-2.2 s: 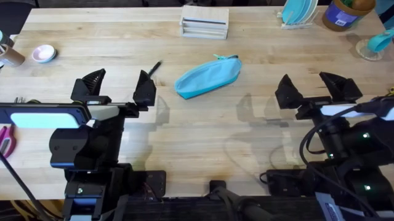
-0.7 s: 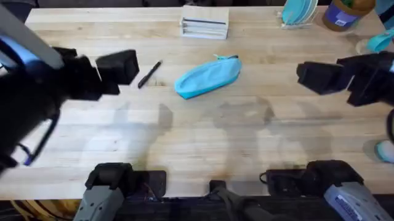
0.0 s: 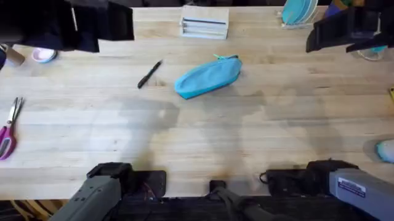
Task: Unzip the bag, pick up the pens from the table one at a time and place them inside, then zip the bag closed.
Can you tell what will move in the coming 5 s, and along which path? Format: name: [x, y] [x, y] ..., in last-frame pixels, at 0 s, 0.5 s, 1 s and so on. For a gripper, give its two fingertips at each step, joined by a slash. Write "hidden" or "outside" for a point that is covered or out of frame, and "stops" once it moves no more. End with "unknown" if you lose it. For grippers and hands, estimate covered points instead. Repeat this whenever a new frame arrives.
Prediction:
robot's left gripper: [72, 18]/[124, 24] [121, 44]/[155, 66] [139, 54]/[166, 72] [157, 76]/[178, 90] [169, 76]/[186, 90] [179, 73]/[195, 88] [184, 76]/[194, 85] [188, 80]/[188, 80] stops
robot's right gripper: [310, 45]/[349, 45] [311, 32]/[351, 31] [312, 23]/[353, 22] [315, 5]/[356, 4] [302, 7]/[341, 6] [301, 2]/[340, 1] [301, 2]/[340, 1] [300, 0]/[337, 0] [243, 18]/[270, 17] [213, 51]/[236, 48] [208, 57]/[229, 55]

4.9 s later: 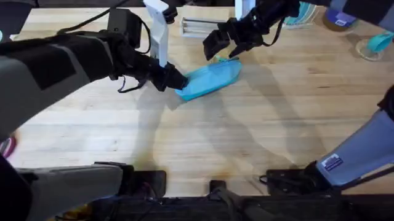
robot's right gripper: [208, 56]/[230, 54] [209, 63]/[224, 62] [217, 64]/[220, 64] [219, 64]/[219, 64] [220, 47]/[220, 47] [209, 53]/[209, 53] [187, 58]/[187, 58] [176, 70]/[176, 69] [179, 68]/[183, 67] [200, 39]/[227, 35] [210, 33]/[236, 25]

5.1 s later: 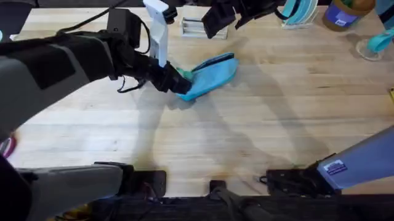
robot's left gripper: [183, 76]/[192, 84] [160, 59]/[182, 78] [140, 64]/[168, 89] stops
robot's right gripper: [210, 33]/[236, 24] [215, 34]/[239, 19] [212, 25]/outside [216, 26]/outside [218, 26]/[218, 25] [218, 44]/[218, 44] [215, 59]/[215, 58] [211, 68]/[211, 68] [207, 74]/[207, 74] [211, 84]/[202, 65] [211, 81]/[203, 62]

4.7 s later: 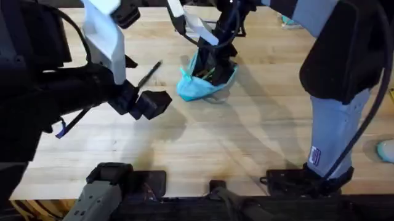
black pen: [150, 74] [150, 74] [150, 74] [150, 74] [150, 74] [150, 74] [154, 76] [160, 73] [181, 58] [202, 43] [220, 41]
robot's left gripper: [139, 65]/[166, 89] [139, 65]/[166, 89] [134, 60]/[163, 75] [136, 70]/[162, 79] [135, 66]/[160, 74] [141, 72]/[162, 78] [155, 76]/[159, 77] [157, 76]/[157, 76] [155, 47]/[155, 47] [194, 27]/[194, 27] [223, 48]/[223, 48]
robot's right gripper: [210, 84]/[202, 64] [215, 70]/[209, 48] [244, 39]/outside [277, 23]/outside stops

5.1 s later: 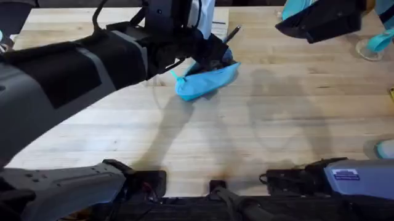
black pen: [223, 43] [211, 68] [211, 69] [210, 68] [208, 68] [208, 68] [208, 68] [208, 68] hidden hidden hidden
robot's left gripper: [223, 45]/[223, 45] [207, 71]/[207, 71] [200, 67]/[211, 75] [201, 61]/[222, 76] [171, 57]/[199, 74] [139, 66]/[169, 82] [127, 66]/[151, 90] [138, 79]/[154, 106] [139, 76]/[155, 103] [151, 83]/[162, 108] [153, 81]/[163, 106]
robot's right gripper: [276, 24]/outside [276, 24]/outside [276, 24]/outside [276, 24]/outside [276, 24]/outside [276, 25]/outside [254, 17]/outside [215, 45]/[226, 12] [180, 72]/[197, 45] [163, 89]/[178, 66] [164, 94]/[177, 72]

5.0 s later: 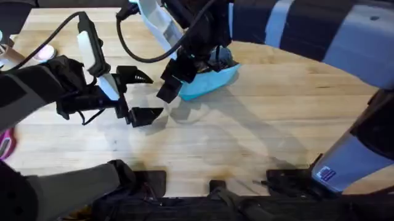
robot's left gripper: [153, 81]/[163, 106] [153, 81]/[163, 106] [153, 82]/[163, 106] [153, 81]/[163, 106] [154, 80]/[164, 104] [161, 71]/[171, 96] [176, 74]/[183, 96] [183, 73]/[188, 96] [183, 72]/[187, 86] [188, 80]/[188, 81] [188, 81]/[188, 81]
robot's right gripper: [164, 94]/[177, 72] [171, 86]/[177, 74] [176, 81]/[178, 78] [176, 81]/[176, 81] [173, 70]/[174, 70] [174, 70]/[174, 70] [174, 70]/[174, 70] [174, 70]/[174, 70] [174, 70]/[174, 70] [183, 65]/[183, 65] [218, 52]/[218, 51]

